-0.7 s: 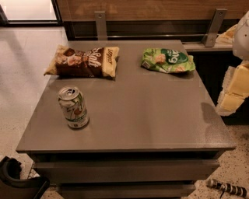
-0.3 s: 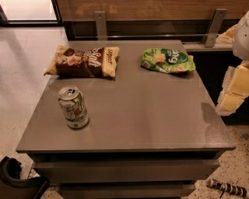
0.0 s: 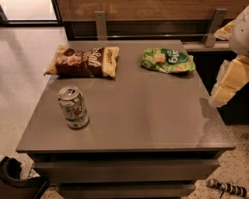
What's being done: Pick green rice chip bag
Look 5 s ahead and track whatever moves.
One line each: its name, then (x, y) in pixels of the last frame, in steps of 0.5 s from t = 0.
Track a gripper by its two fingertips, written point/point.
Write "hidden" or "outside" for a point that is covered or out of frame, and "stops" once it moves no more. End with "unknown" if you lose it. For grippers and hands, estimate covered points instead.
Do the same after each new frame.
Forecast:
robot gripper: (214, 104)/(214, 94) (191, 85)/(192, 76) (178, 77)/(181, 69) (172, 74)/(174, 66) (166, 68)/(165, 62) (161, 64)/(158, 60) (159, 65)/(157, 59) (154, 68)/(155, 59) (152, 69)/(154, 60) stops

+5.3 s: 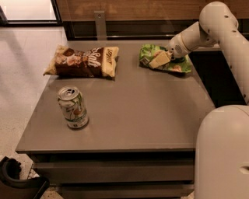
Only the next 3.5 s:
green rice chip bag: (165, 59) (165, 59) (165, 59) (165, 59) (165, 59) (165, 59) (165, 59) (161, 51)
robot gripper: (151, 67)/(154, 61) (151, 67)/(154, 61) (151, 67)/(154, 61) (151, 67)/(154, 61) (151, 66)/(154, 60) (151, 66)/(154, 60) (151, 66)/(154, 60) (148, 59)/(151, 53)

